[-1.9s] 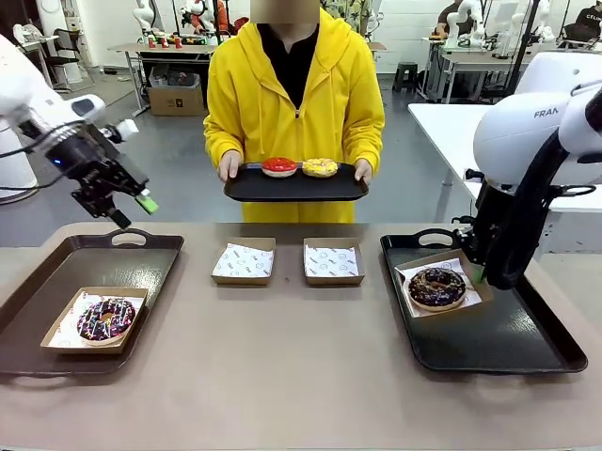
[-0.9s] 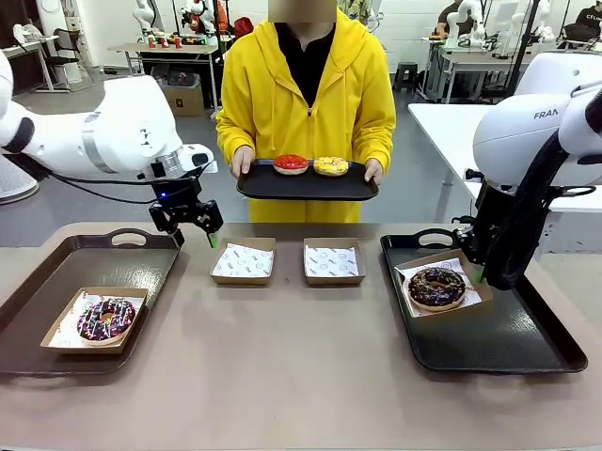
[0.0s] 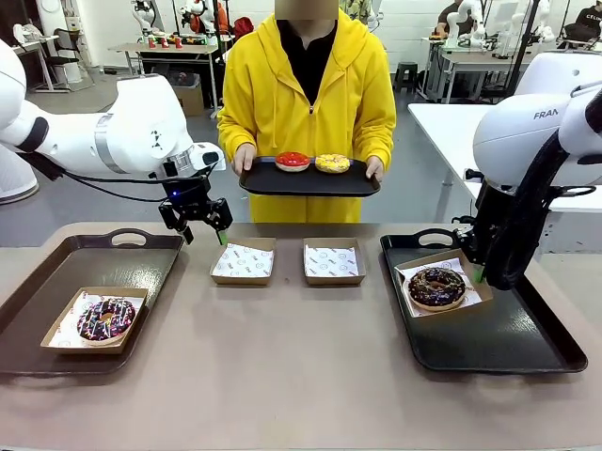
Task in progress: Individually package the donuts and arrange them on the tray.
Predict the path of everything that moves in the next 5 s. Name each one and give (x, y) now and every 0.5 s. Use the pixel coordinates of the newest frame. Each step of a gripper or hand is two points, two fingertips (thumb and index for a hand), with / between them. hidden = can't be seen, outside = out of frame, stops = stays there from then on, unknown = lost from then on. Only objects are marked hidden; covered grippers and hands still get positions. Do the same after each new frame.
chocolate donut with sprinkles: (436, 288) (438, 294) (453, 311) (451, 319) (447, 320) (443, 319) (445, 323) (447, 328) stops
paper-lined cardboard box: (443, 285) (446, 290) (460, 308) (458, 316) (454, 318) (450, 317) (452, 321) (454, 326) stops
robot's left gripper: (223, 244)/(192, 243) (224, 243)/(193, 242) (231, 244)/(199, 242) (235, 249)/(202, 247) (235, 249)/(203, 248) (235, 251)/(202, 250) (233, 258)/(201, 256) (232, 257)/(203, 256) (224, 259)/(211, 258) (218, 259)/(218, 259) (218, 259)/(217, 259)
robot's right gripper: (479, 280)/(478, 280) (481, 285)/(480, 285) (500, 302)/(499, 302) (495, 311)/(495, 311) (487, 312)/(487, 312) (485, 312)/(485, 312) (500, 316)/(471, 313) (508, 315)/(465, 311) stops

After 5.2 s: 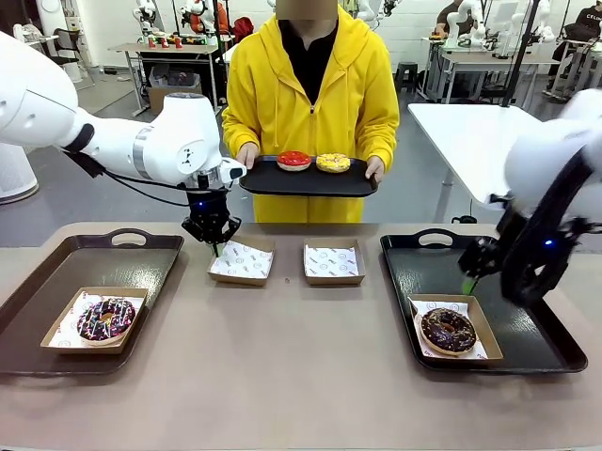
paper-lined cardboard box: (242, 261) (246, 229) (249, 197) (251, 191) (252, 192) (252, 192) (252, 195) (252, 195) (239, 193) (217, 192) (196, 190)
red glazed donut: (293, 161) (293, 161) (293, 161) (294, 163) (287, 149) (262, 178) (253, 192) (256, 194) (244, 195) (224, 193) (203, 192)
yellow donut with sprinkles: (333, 163) (333, 163) (332, 163) (333, 165) (332, 165) (331, 164) (330, 163) (326, 166) (323, 168) (319, 168) (316, 169)
small black serving tray: (309, 176) (308, 176) (307, 177) (309, 179) (308, 179) (307, 178) (307, 178) (302, 180) (299, 182) (296, 182) (293, 182)
hand on the left: (249, 168)/(245, 176) (253, 162)/(257, 160) (256, 155)/(269, 145) (296, 161)/(309, 163) (290, 150)/(304, 150) (274, 172)/(282, 179) (267, 183)/(272, 197) outside outside outside (230, 176)/(227, 182)
hand on the right: (367, 177)/(373, 183) (366, 178)/(372, 184) (366, 179)/(372, 185) (367, 180)/(373, 187) (365, 181)/(372, 187) (366, 179)/(372, 185) (365, 179)/(372, 184) (361, 181)/(367, 187) (357, 182)/(363, 188) (354, 182)/(360, 188) (351, 182)/(357, 188)
robot's left gripper: (218, 255)/(218, 255) (216, 209)/(216, 209) (222, 191)/(222, 191) (224, 185)/(224, 185) (225, 185)/(224, 185) (225, 185)/(224, 185) (225, 185)/(224, 185) (225, 185)/(224, 185) (225, 185)/(224, 185) (222, 184)/(222, 184) (171, 179)/(171, 179)
robot's right gripper: (517, 304)/(467, 294) (565, 281)/(540, 246) (600, 286)/(591, 242) outside outside outside outside outside outside outside (529, 234)/(512, 197)

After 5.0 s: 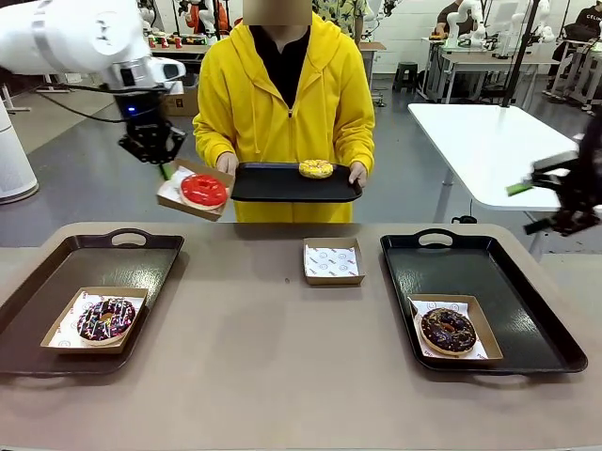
paper-lined cardboard box: (196, 190) (174, 200) (152, 211) (134, 219) (122, 225) (104, 237) (92, 249) (93, 249) (93, 249) (96, 250) (104, 248)
red glazed donut: (203, 192) (182, 203) (160, 214) (143, 223) (130, 228) (112, 241) (101, 253) (102, 252) (102, 252) (105, 253) (113, 250)
yellow donut with sprinkles: (316, 169) (321, 167) (326, 165) stops
small black serving tray: (293, 182) (298, 180) (303, 178) stops
hand on the left: (230, 176)/(227, 182) (236, 174)/(232, 181) (243, 172)/(238, 179) (247, 170)/(243, 178) stops
hand on the right: (351, 182)/(357, 188) (356, 181)/(362, 187) (361, 179)/(367, 185) (365, 178)/(371, 184) (366, 177)/(371, 184) (365, 176)/(370, 183) (363, 176)/(369, 182) outside outside outside outside
robot's left gripper: (171, 179)/(171, 179) (122, 202)/(121, 202) (102, 210)/(102, 210) (106, 210)/(105, 210) (94, 214)/(94, 214) (70, 231)/(69, 231) (64, 237)/(64, 237) (65, 237)/(64, 237) (65, 237)/(64, 237) (68, 239)/(68, 239) (78, 236)/(78, 236)
robot's right gripper: (529, 234)/(512, 197) (462, 239)/(433, 214) (452, 247)/(423, 224) (452, 247)/(423, 223) (436, 242)/(402, 224) (399, 233)/(362, 225) (385, 243)/(348, 240) (370, 245)/(334, 242) (371, 247)/(335, 245) (367, 253)/(330, 251) (372, 257)/(335, 256)

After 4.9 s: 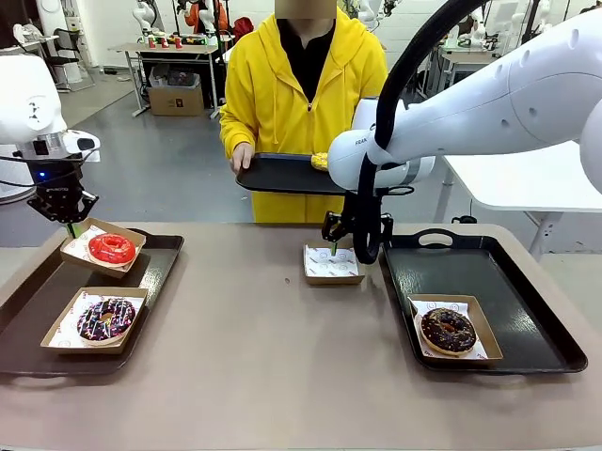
paper-lined cardboard box: (333, 261) (333, 261) (333, 261) (334, 262) (333, 259) (328, 244) (321, 210) (317, 195) stops
yellow donut with sprinkles: (327, 162) (327, 162) (327, 163) (327, 163) (327, 163) (327, 163) (328, 163) (329, 162) (325, 166) (318, 174) (310, 182)
hand on the left: (245, 167)/(241, 175) (245, 167)/(241, 175) (245, 169)/(241, 177) (245, 169)/(241, 177) (245, 169)/(241, 177) (245, 168)/(240, 176) (245, 168)/(241, 176) (274, 153)/(279, 149) (293, 151)/(304, 145) (302, 161)/(313, 161) (311, 172)/(322, 177)
robot's left gripper: (77, 237)/(76, 237) (81, 237)/(81, 237) (97, 235)/(62, 235) (99, 235)/(60, 234) (99, 234)/(59, 234) (90, 233)/(49, 238) (47, 230)/(8, 249) outside outside stops
robot's right gripper: (371, 256)/(334, 255) (374, 259)/(337, 258) (363, 267)/(355, 267) (360, 267)/(358, 267) (359, 267)/(358, 267) (354, 257)/(354, 257) (349, 208)/(348, 208) (344, 194)/(343, 194) stops

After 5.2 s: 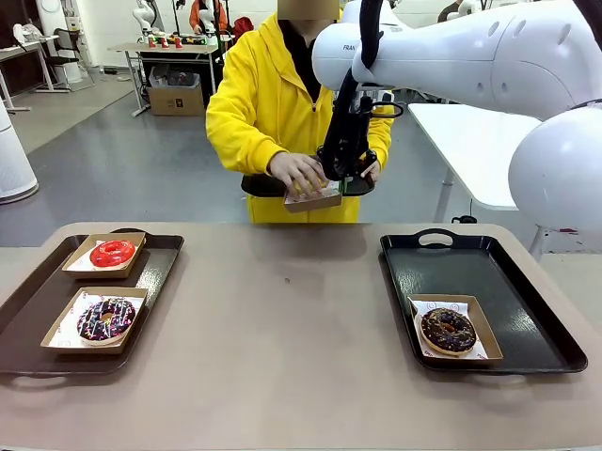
paper-lined cardboard box: (313, 192) (313, 193) (312, 194) (363, 195) (413, 197) (422, 215) (426, 222) (433, 228) (447, 243) (451, 258) (451, 263)
yellow donut with sprinkles: (308, 185) (309, 189) (309, 194) (357, 198) (405, 202) (414, 219) (418, 226) (425, 233) (439, 249) (444, 263) (444, 267)
small black serving tray: (308, 176) (303, 178) (299, 180) (290, 183) (281, 186) (301, 182) (337, 171) (374, 155) (400, 142) (430, 138) (456, 143)
hand on the left: (315, 176)/(325, 183) (273, 174)/(277, 190) (230, 173)/(228, 197) (224, 178)/(221, 194) (218, 183)/(214, 190) (239, 183)/(237, 190) (286, 176)/(284, 185) (342, 163)/(342, 172) (392, 151)/(395, 160) (443, 147)/(446, 156) (475, 153)/(478, 162)
hand on the right: (362, 176)/(370, 183) (359, 178)/(366, 185) (356, 179)/(363, 186) (348, 182)/(355, 188) (340, 184)/(346, 191) (354, 175)/(360, 181) (374, 157)/(379, 161) (394, 133)/(393, 138) (402, 120)/(399, 125) (420, 118)/(415, 123) (444, 125)/(438, 130)
robot's right gripper: (342, 192)/(342, 192) (342, 192)/(342, 192) (342, 192)/(342, 192) (360, 185)/(360, 185) (441, 197)/(441, 197) (453, 225)/(453, 225) (453, 227)/(453, 227) (455, 230)/(454, 230) (479, 247)/(479, 247) (489, 263)/(467, 262) (498, 256)/(461, 254)

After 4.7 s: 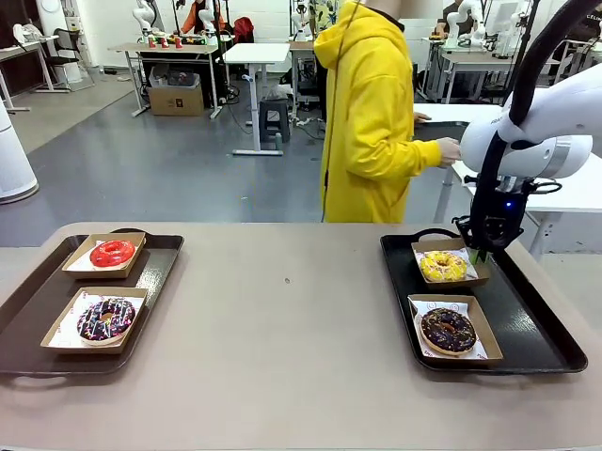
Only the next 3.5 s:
small black serving tray: (444, 138) (465, 146) (484, 154) (499, 162) (506, 166) stops
hand on the left: (464, 147)/(467, 156) (482, 157)/(486, 167) (503, 167)/(508, 176) (521, 176)/(526, 185) (525, 183)/(529, 190) (522, 184)/(527, 192) (518, 185)/(524, 193) (516, 185)/(523, 194)
hand on the right: (431, 118)/(424, 123) (452, 130)/(447, 134) (470, 139)/(464, 143) (477, 145)/(476, 147) (475, 147)/(482, 145) stops
robot's right gripper: (492, 262)/(464, 259) (498, 256)/(461, 253) (503, 254)/(462, 250) (535, 241)/(507, 220) (589, 261)/(593, 226) (582, 269)/(589, 234) stops

